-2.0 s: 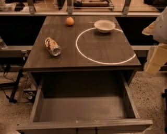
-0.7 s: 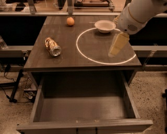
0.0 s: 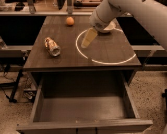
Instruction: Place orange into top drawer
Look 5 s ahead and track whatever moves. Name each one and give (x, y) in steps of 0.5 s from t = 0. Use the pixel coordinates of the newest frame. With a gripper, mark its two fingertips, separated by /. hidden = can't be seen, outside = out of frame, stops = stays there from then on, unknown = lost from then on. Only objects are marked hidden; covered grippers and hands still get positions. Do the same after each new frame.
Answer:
orange: (70, 21) (70, 21) (70, 21) (70, 21) (70, 21) (70, 21) (70, 21) (70, 21) (70, 21) (70, 20) (68, 17)
robot gripper: (83, 47)/(89, 19) (80, 44)/(87, 18) (76, 39)/(84, 16) (73, 35)/(81, 15) (69, 32)/(79, 14) (66, 30)/(78, 15) (63, 27)/(77, 15) (63, 26)/(75, 16) (64, 25)/(73, 17) (65, 22)/(68, 17) (63, 19)/(67, 14)

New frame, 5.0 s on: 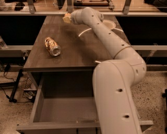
orange: (68, 17) (70, 16) (77, 20) (86, 26) (93, 29) (98, 33) (104, 42) (114, 56) (116, 68) (114, 77) (112, 87)
robot gripper: (63, 19)/(67, 14) (65, 18)/(68, 13) (71, 23)/(76, 17) (80, 30)/(86, 22) (87, 33)/(93, 25) (92, 37)/(98, 28) (97, 48)/(103, 36) (108, 62)/(113, 49) (110, 74)/(114, 61) (109, 84)/(111, 71) (107, 94)/(109, 81)

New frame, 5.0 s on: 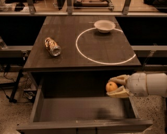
orange: (112, 87) (105, 99) (99, 101) (97, 101) (96, 100) (96, 99) (97, 101) (100, 102) (100, 101) (98, 101) (98, 101)
robot gripper: (107, 94)/(109, 81) (101, 105)/(102, 92) (96, 108)/(97, 95) (93, 107)/(94, 95) (93, 106)/(94, 94) (92, 105)/(94, 93) (92, 108)/(96, 91) (97, 116)/(102, 83) (100, 112)/(106, 80) (110, 104)/(116, 73) (126, 92)/(132, 67)

